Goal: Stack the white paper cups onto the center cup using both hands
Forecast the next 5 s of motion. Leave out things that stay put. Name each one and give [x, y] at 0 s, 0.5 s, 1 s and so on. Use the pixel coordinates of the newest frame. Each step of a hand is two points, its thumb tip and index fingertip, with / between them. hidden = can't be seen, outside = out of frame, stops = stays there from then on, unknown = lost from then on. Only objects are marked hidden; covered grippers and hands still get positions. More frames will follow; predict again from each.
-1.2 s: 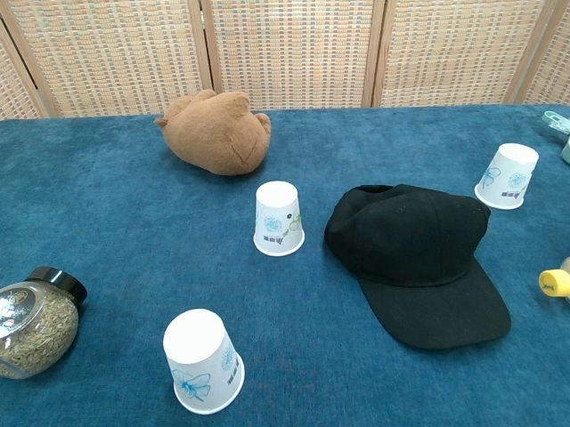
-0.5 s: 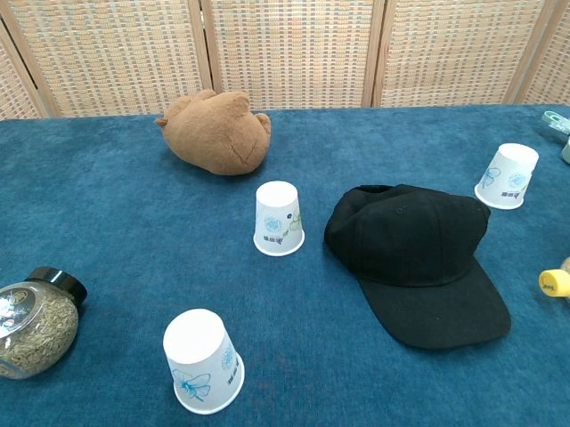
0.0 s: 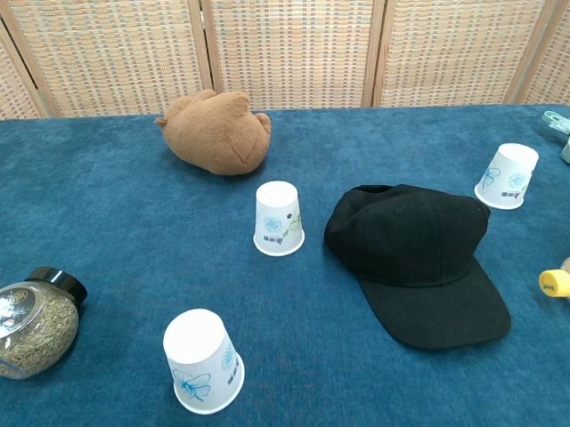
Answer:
white paper cup with blue flowers: [202, 360] [202, 360] [202, 360] [202, 360] [202, 360] [194, 361] [199, 307] [225, 218] [262, 178] [278, 196] [278, 213]
left robot hand: outside [22, 248]/[94, 160] [79, 301]/[161, 226] [133, 338]/[217, 269] [158, 364]/[237, 301] [163, 375]/[222, 322] [173, 320]/[216, 274] [206, 227]/[239, 184] [248, 185]/[274, 147] [260, 187]/[300, 132] [177, 184]/[222, 102]

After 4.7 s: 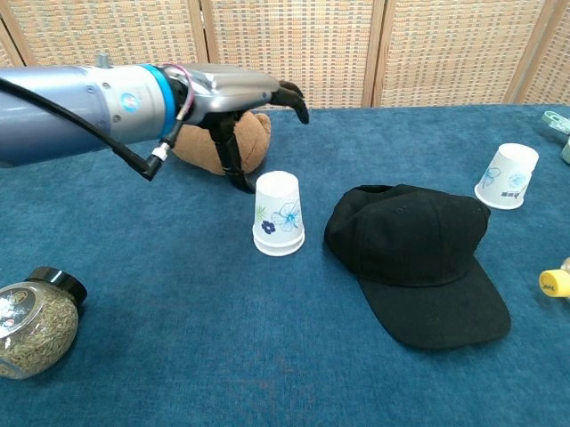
white paper cup with blue flowers: [508, 176] [508, 176] [508, 176] [508, 176] [508, 176] [508, 176] [505, 180] [475, 142] [420, 122] [339, 139] [298, 158]
left robot hand: [256, 190]/[306, 123] [125, 181]/[167, 89] outside outside outside outside outside outside outside outside outside
right robot hand: outside outside outside [521, 146]/[494, 92] [527, 169]/[504, 122] [527, 185]/[511, 147] [517, 187]/[506, 150] [489, 152]/[477, 109] [435, 134]/[423, 84] [354, 152]/[340, 99] [312, 170]/[299, 118]

